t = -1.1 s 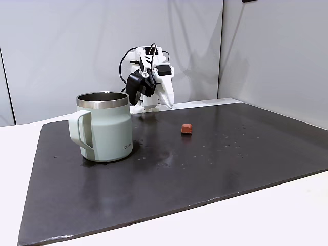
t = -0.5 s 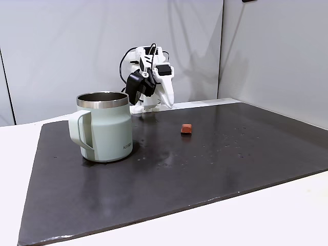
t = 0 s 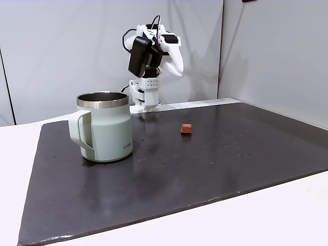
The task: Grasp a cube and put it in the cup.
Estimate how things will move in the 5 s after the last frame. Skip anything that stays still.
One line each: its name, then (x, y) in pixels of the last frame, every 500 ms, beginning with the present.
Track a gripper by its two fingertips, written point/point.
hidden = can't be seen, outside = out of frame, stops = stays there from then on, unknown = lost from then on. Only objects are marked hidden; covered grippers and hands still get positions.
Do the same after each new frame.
small red cube: (187, 129) (187, 129) (187, 129) (187, 129) (187, 129) (187, 129) (187, 129) (187, 129) (188, 129) (194, 101) (189, 73)
white robot gripper: (181, 75)/(179, 75) (190, 76)/(187, 75) (192, 101)/(189, 96) (187, 110)/(185, 104) (182, 122)/(181, 115) (184, 131)/(183, 123) (184, 138)/(183, 128) (186, 137)/(185, 130) (188, 135)/(187, 131) (195, 106)/(193, 102) (190, 76)/(188, 73)

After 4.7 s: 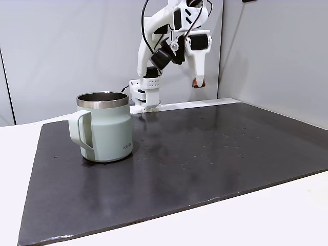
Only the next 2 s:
small red cube: (198, 83) (183, 66) (139, 58) (105, 72) (95, 79)
white robot gripper: (200, 87)/(197, 84) (183, 68)/(182, 66) (136, 57)/(140, 58) (100, 73)/(107, 72) (90, 79)/(98, 77)

